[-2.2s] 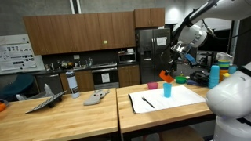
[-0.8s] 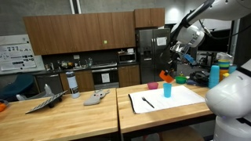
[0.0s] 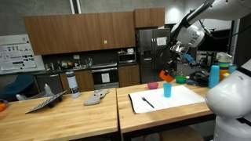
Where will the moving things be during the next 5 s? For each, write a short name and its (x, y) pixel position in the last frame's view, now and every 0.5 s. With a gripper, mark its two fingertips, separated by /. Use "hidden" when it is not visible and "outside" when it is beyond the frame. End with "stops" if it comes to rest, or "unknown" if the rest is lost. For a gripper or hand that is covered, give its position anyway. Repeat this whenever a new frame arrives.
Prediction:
orange bowl: (166, 77) (166, 77) (164, 75) (160, 72) (159, 73) (161, 73) (160, 74) (160, 76) stops
gripper: (165, 76)/(165, 76) (166, 76)/(165, 76) (164, 74)/(164, 74) (160, 71)/(159, 71) (159, 72)/(159, 72) (162, 73)/(162, 73) (161, 73)/(161, 73) (161, 76)/(161, 76) stops

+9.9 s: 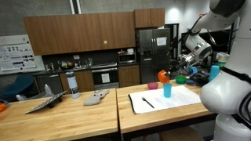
orange bowl: (164, 77) (164, 78) (163, 77) (161, 76) (159, 75) (160, 75) (161, 76) (161, 76) (161, 77) (163, 79) (162, 86)
blue plastic cup: (167, 90) (167, 90) (167, 90) (167, 90) (167, 90) (168, 90) (168, 90) (167, 91) (165, 96) stops

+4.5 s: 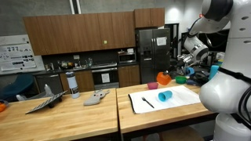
orange bowl: (164, 79) (162, 86) (160, 93) (159, 99) stops
gripper: (163, 75)/(163, 75) (163, 76)/(163, 75) (164, 75)/(164, 74) (165, 76)/(164, 74) (167, 80)/(166, 80) (168, 82)/(167, 82) (168, 83)/(167, 83) (168, 81)/(166, 82) (166, 81)/(164, 83) stops

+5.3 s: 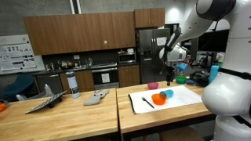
gripper: (171, 82)/(169, 86) (170, 80)/(166, 85) (166, 83)/(163, 88) (170, 84)/(167, 90) (167, 85)/(164, 91) (167, 85)/(164, 91) (165, 86)/(162, 92) (165, 86)/(162, 92) (166, 87)/(163, 93) stops

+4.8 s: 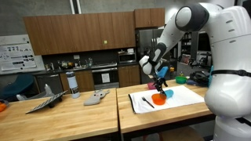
gripper: (167, 87)/(164, 93) (168, 86)/(165, 93) (168, 87)/(165, 94) (168, 86)/(166, 93) (168, 86)/(166, 93) (169, 88)/(167, 93) (165, 89)/(165, 91) (160, 87)/(159, 88) (157, 86)/(156, 87) (158, 86)/(157, 86) (164, 84)/(164, 84)

